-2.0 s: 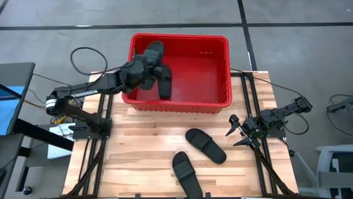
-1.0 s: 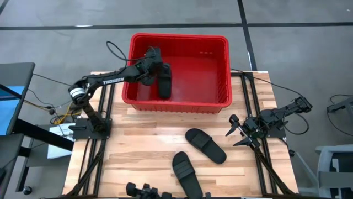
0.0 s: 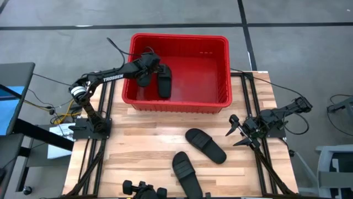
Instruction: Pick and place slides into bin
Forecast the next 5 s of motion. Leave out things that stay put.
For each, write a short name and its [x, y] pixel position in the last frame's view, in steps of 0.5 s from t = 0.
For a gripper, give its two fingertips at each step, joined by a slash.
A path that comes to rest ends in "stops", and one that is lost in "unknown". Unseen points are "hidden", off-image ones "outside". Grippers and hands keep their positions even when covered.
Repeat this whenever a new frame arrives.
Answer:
black slide sandal: [147, 70] [147, 70] [147, 70] [147, 70] [147, 70] [148, 70] [149, 71] [153, 75] stops
robot's left gripper: [155, 64]/[155, 64] [155, 64]/[155, 64] [155, 64]/[156, 64] [154, 64]/[156, 64] [153, 63]/[156, 64] [153, 64]/[156, 64] [154, 64]/[156, 64] [157, 67]/[159, 66] [160, 69]/[163, 68] [166, 71]/[167, 72] [165, 71]/[165, 71]

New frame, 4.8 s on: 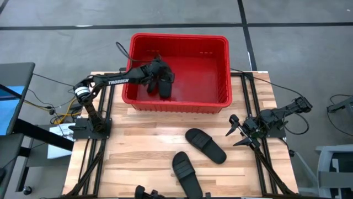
robot's left gripper: [166, 72]/[166, 72] [161, 72]/[161, 72] [155, 71]/[155, 71] [152, 73]/[152, 73] [153, 68]/[153, 68] [162, 68]/[162, 68] [155, 71]/[155, 71] [162, 69]/[162, 69] [158, 65]/[158, 65] [159, 72]/[159, 72] [158, 75]/[158, 75]

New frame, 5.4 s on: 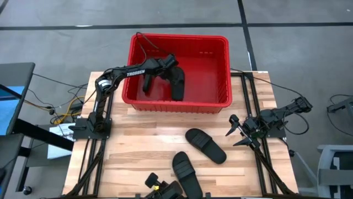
black slide sandal: [148, 76] [148, 76] [149, 76] [149, 76] [155, 77] [158, 78] stops
robot's left gripper: [169, 75]/[169, 75] [161, 65]/[161, 65] [151, 67]/[151, 67] [148, 68]/[148, 68] [162, 74]/[162, 74] [183, 72]/[183, 72] [185, 77]/[185, 77] [178, 78]/[178, 78] [179, 51]/[179, 51] [140, 51]/[140, 51] [121, 66]/[121, 66]
robot's right gripper: [233, 145]/[226, 136] [233, 145]/[226, 136] [233, 145]/[226, 136] [233, 145]/[226, 136] [233, 145]/[226, 136] [233, 145]/[226, 136] [233, 145]/[226, 136] [233, 145]/[226, 136] [233, 145]/[226, 136] [232, 135]/[226, 125] [270, 105]/[263, 94]

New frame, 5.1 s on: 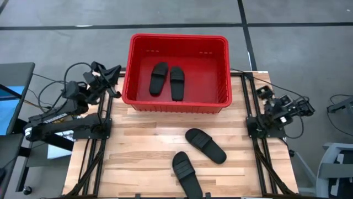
robot's left gripper: [120, 65]/[120, 65] [110, 59]/[110, 59] [96, 52]/[96, 52] [95, 51]/[95, 51] [95, 51]/[95, 51] [95, 50]/[95, 50] [100, 51]/[100, 51] stops
robot's right gripper: [277, 101]/[269, 91] [285, 83]/[277, 76] [275, 72]/[268, 72] [283, 66]/[279, 67] [290, 65]/[288, 64] [269, 59]/[269, 59] [239, 36]/[239, 36] [203, 43]/[203, 43] [195, 66]/[195, 66] [188, 78]/[188, 78] [184, 78]/[184, 78]

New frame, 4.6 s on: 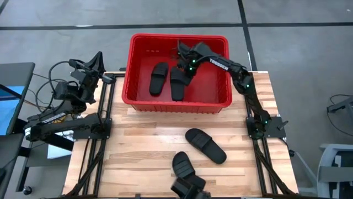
black slide sandal: [177, 83] [177, 83] [177, 83] [176, 83] [172, 83] [172, 83] [172, 83] [172, 83] [168, 83] stops
robot's right gripper: [186, 80]/[186, 80] [186, 77]/[186, 77] [184, 81]/[184, 81] [185, 87]/[185, 87] [176, 84]/[176, 84] [171, 84]/[171, 84] [180, 78]/[180, 78] [180, 78]/[180, 78] [170, 78]/[170, 78] [179, 79]/[179, 79] [169, 78]/[169, 78]

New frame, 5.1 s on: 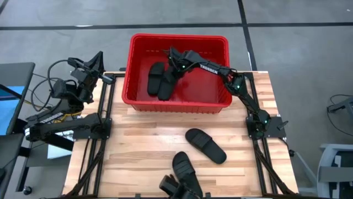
black slide sandal: [156, 78] [154, 78] [146, 76] stops
black slide sandal: [168, 83] [167, 83] [161, 81] stops
robot's right gripper: [173, 79]/[173, 79] [175, 83]/[175, 83] [167, 77]/[167, 77] [173, 76]/[173, 76] [172, 76]/[172, 76] [164, 62]/[164, 62] [178, 32]/[178, 32] [210, 30]/[210, 30] [227, 58]/[227, 58] [228, 91]/[228, 91] [235, 124]/[235, 124]

